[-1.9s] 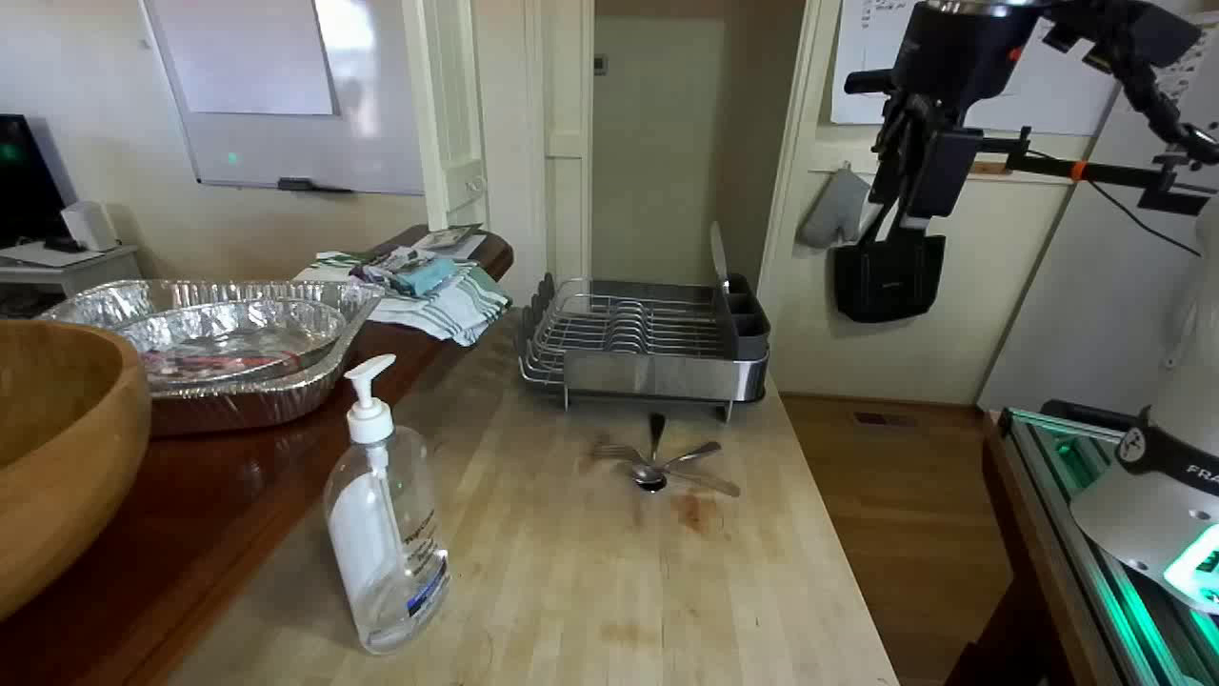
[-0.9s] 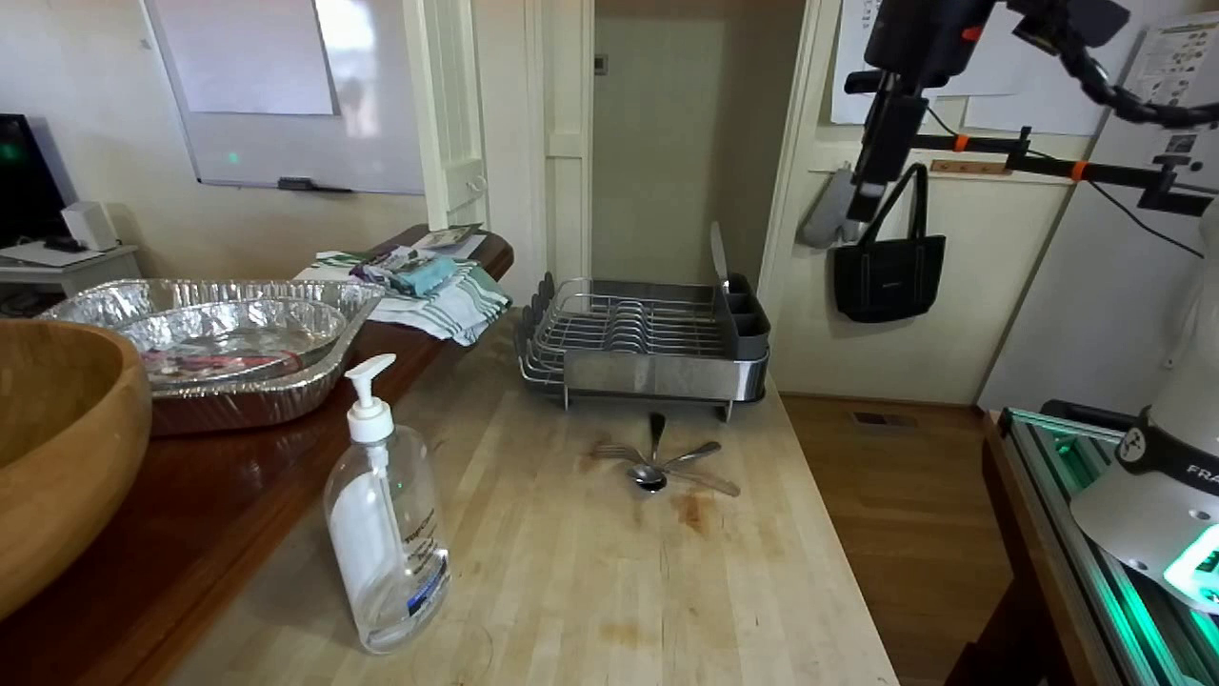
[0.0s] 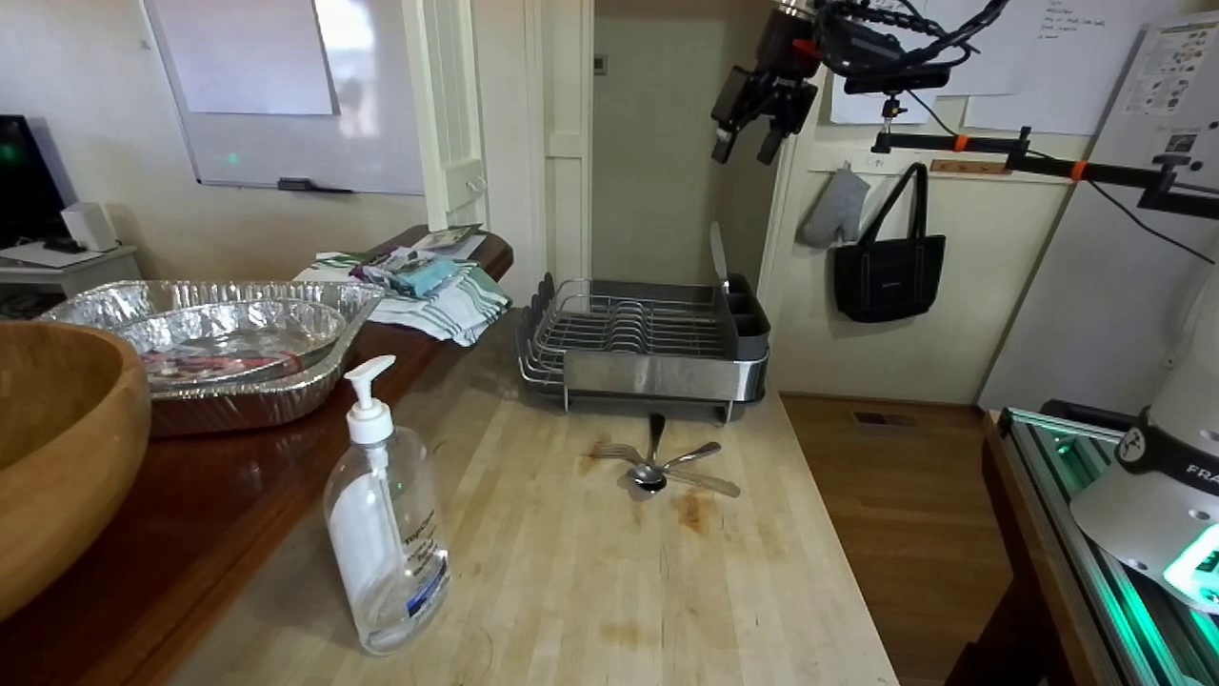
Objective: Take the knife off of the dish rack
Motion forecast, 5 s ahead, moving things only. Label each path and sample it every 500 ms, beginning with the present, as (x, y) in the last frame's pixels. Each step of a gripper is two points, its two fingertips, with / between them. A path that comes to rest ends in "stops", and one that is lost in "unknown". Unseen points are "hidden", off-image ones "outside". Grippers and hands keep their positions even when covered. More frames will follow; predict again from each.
gripper: (761, 163)/(721, 162) (766, 182)/(721, 179) (771, 188)/(726, 185) (770, 193)/(725, 191) (750, 215)/(709, 213) (744, 229)/(704, 227) (752, 233)/(712, 232) (746, 239)/(706, 239) (736, 246)/(699, 246) (718, 251)/(700, 251) (710, 248)/(705, 247)

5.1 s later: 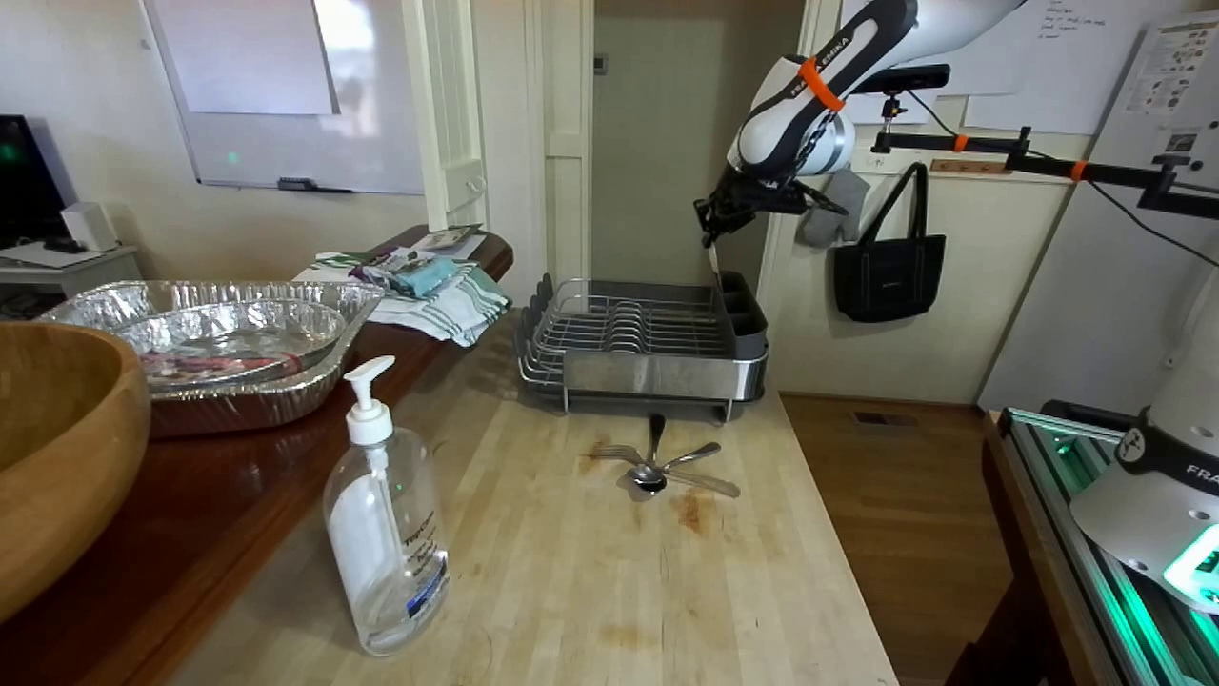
silver table knife: (718, 276) (714, 263) (714, 239) (711, 210) (698, 195) (696, 217) (702, 252) (722, 305) (737, 367) (734, 405) (724, 422)
gripper: (707, 247)/(705, 246) (705, 235)/(704, 235) (704, 208)/(703, 208) (703, 172)/(702, 172) (684, 150)/(683, 150) (663, 163)/(662, 163) (657, 215)/(656, 215) (665, 274)/(664, 274) (676, 345)/(675, 346) (678, 393)/(677, 394) (668, 413)/(668, 414)

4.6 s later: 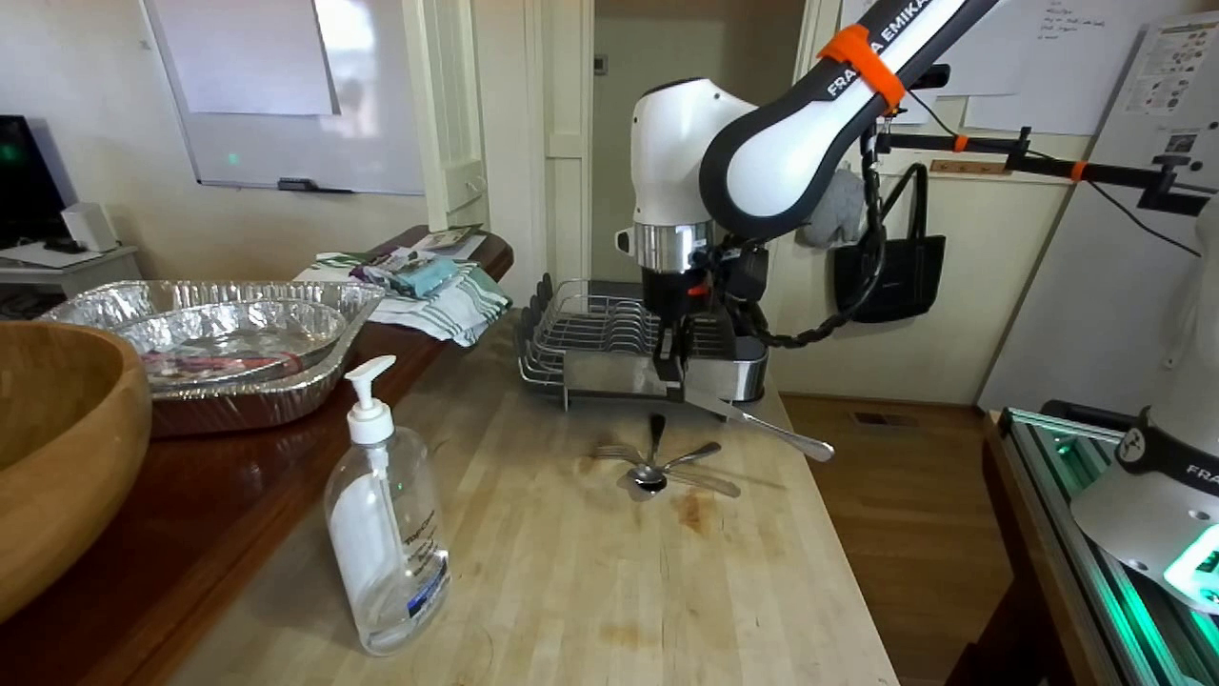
silver table knife: (733, 412) (721, 425) (709, 437) (694, 440) (680, 444) (668, 449) stops
gripper: (676, 399)/(676, 400) (666, 416)/(666, 417) (653, 428)/(653, 429) (643, 436)/(643, 437) (629, 433)/(628, 434) (610, 438)/(609, 439) (605, 443)/(602, 449) (604, 433)/(590, 457) (600, 415)/(575, 451) (601, 395)/(571, 428) (640, 357)/(605, 389)

